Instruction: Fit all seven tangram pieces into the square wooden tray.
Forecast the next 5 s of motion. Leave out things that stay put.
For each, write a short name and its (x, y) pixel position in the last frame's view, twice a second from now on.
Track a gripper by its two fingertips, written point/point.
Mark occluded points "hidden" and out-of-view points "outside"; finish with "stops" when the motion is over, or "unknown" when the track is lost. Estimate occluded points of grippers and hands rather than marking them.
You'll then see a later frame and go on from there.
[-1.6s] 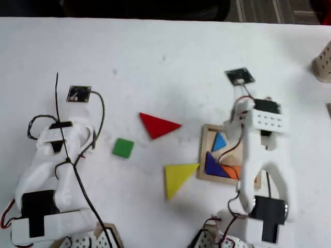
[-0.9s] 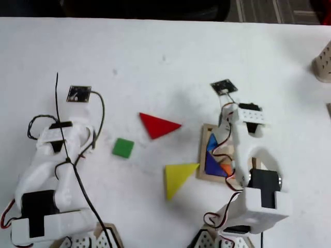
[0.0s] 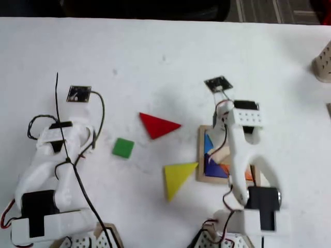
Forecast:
green square: (123, 148) (123, 148) (123, 148) (123, 148) (123, 148) (123, 148) (123, 148) (128, 149) (132, 150) (129, 150) (128, 151)
left gripper: (88, 151)/(77, 150) (88, 151)/(77, 150) (88, 151)/(77, 150) (88, 151)/(77, 150) (88, 151)/(77, 150) (88, 151)/(77, 150) (86, 150)/(74, 150) (115, 152)/(96, 147) (144, 153)/(119, 146) (142, 150)/(119, 148) (139, 150)/(119, 147)
right gripper: (216, 142)/(221, 141) (215, 152)/(220, 150) (214, 161)/(220, 159) (216, 166)/(221, 164) (234, 160)/(239, 159) (232, 161)/(238, 160) (213, 155)/(221, 153) (220, 159)/(227, 157) (230, 163)/(237, 163) stops

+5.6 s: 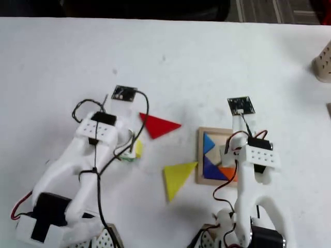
left gripper: (139, 156)/(117, 149) (141, 156)/(116, 147) (139, 154)/(118, 145) (144, 154)/(124, 145) (153, 156)/(134, 147) (160, 157)/(143, 147) (162, 151)/(144, 141) (164, 146)/(146, 136) (182, 150)/(166, 138) (217, 164)/(204, 150) (217, 163)/(205, 147)
right gripper: (230, 163)/(237, 163) (230, 163)/(237, 163) (230, 164)/(237, 163) (230, 164)/(237, 163) (231, 164)/(238, 164) (233, 165)/(240, 164) (242, 167)/(249, 167) (252, 170)/(259, 170) (277, 180)/(283, 182) (316, 197)/(321, 202) (314, 197)/(320, 201)

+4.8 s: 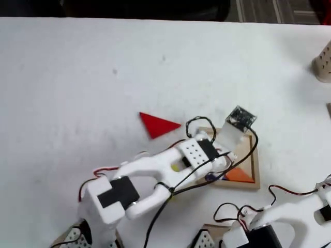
green square: hidden (216, 152) (215, 151) (215, 151) (214, 152) (217, 157) (219, 157) (219, 157) (219, 157) (217, 158) (215, 159)
left gripper: (218, 163)/(206, 149) (215, 164)/(204, 144) (210, 154)/(194, 135) (133, 129)/(111, 126) (110, 131)/(95, 130) stops
right gripper: (316, 198)/(321, 202) (312, 196)/(317, 200) (309, 194)/(314, 198) (271, 163)/(278, 164) (217, 146)/(224, 144) (212, 152)/(219, 149) (223, 147)/(230, 145) (228, 143)/(235, 142) (230, 141)/(236, 139) (232, 145)/(239, 144) (236, 154)/(242, 153)

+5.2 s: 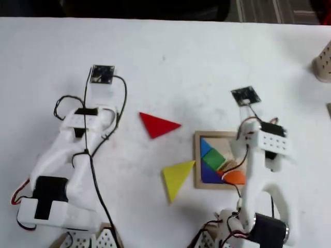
large red triangle: (158, 126) (158, 126) (158, 126) (158, 126) (158, 126) (152, 122) (133, 113) (120, 121) (108, 129) stops
left gripper: (110, 131)/(95, 130) (110, 131)/(95, 130) (110, 131)/(95, 130) (140, 136)/(131, 123) (163, 138)/(160, 116) (158, 135)/(153, 113) (141, 124)/(129, 105) (133, 128)/(115, 113) (126, 132)/(101, 121) (122, 136)/(100, 122) (120, 139)/(101, 122)
right gripper: (237, 158)/(244, 157) (231, 171)/(237, 169) (231, 171)/(237, 169) (234, 169)/(240, 169) stops

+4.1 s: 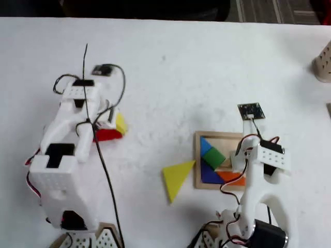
large red triangle: (105, 130) (107, 130) (108, 130) (110, 130) (106, 127) (102, 125) stops
left gripper: (124, 133)/(98, 122) (122, 137)/(100, 122) (120, 140)/(101, 121) (118, 143)/(103, 121) (115, 134)/(97, 119) (112, 126)/(92, 118) (111, 121)/(89, 117) (113, 121)/(92, 117) (115, 123)/(91, 118) (116, 125)/(92, 120) (116, 126)/(93, 120)

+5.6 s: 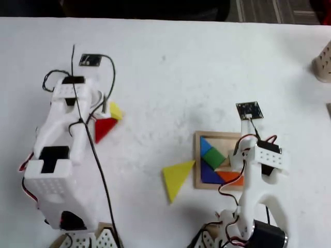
large red triangle: (102, 124) (102, 123) (102, 124) (102, 124) (102, 125) (102, 124) (99, 127) (97, 131) stops
left gripper: (121, 119)/(93, 118) (126, 120)/(94, 118) (124, 124)/(93, 119) (122, 127)/(93, 121) (121, 126)/(93, 121) (120, 122)/(93, 119) (117, 122)/(92, 119) (114, 129)/(92, 121) (116, 148)/(94, 126) (111, 146)/(93, 126) (106, 146)/(92, 125)

